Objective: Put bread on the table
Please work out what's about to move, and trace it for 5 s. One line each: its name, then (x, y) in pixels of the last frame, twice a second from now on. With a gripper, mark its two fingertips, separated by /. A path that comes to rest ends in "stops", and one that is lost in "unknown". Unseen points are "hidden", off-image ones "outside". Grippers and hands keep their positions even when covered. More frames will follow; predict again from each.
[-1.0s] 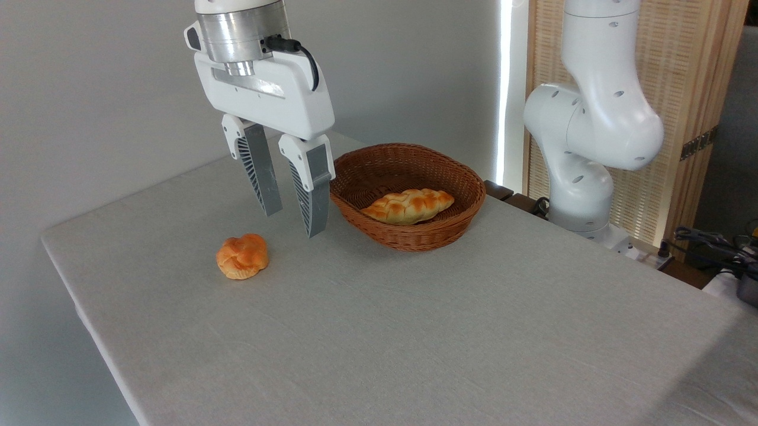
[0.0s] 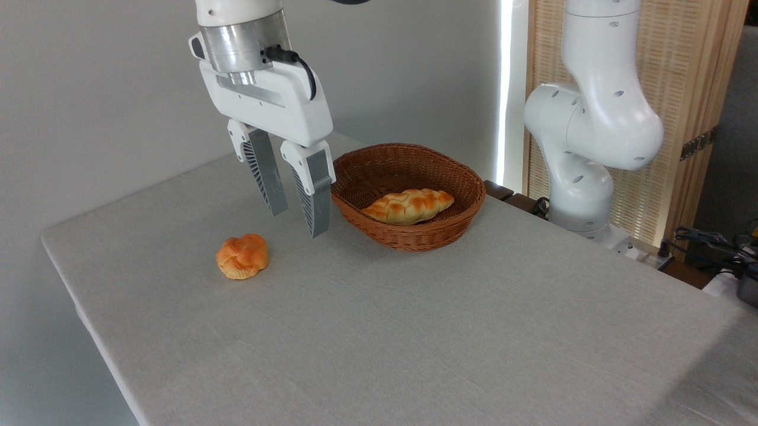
long braided bread: (407, 207) (407, 207) (407, 207) (407, 207) (408, 207) (409, 206) (410, 206) (409, 203) (398, 198) (348, 230) (299, 262)
robot gripper: (280, 213)/(319, 235) (324, 196)/(357, 217) (368, 179)/(396, 198) (380, 189)/(403, 208) (390, 198)/(409, 217) (393, 202)/(408, 217) (395, 205)/(407, 217) (398, 204)/(404, 210) (387, 195)/(395, 203) (339, 226)/(349, 235) (292, 256)/(303, 267)

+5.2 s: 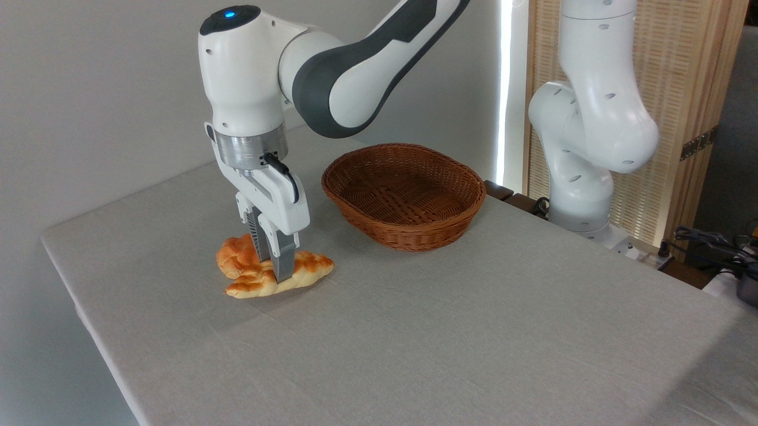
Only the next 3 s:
long braided bread: (280, 275) (280, 289) (280, 304) stops
robot gripper: (272, 269)/(284, 279) (267, 248)/(290, 267) (261, 227)/(295, 254) (284, 173)/(327, 199) (280, 196)/(321, 226) stops

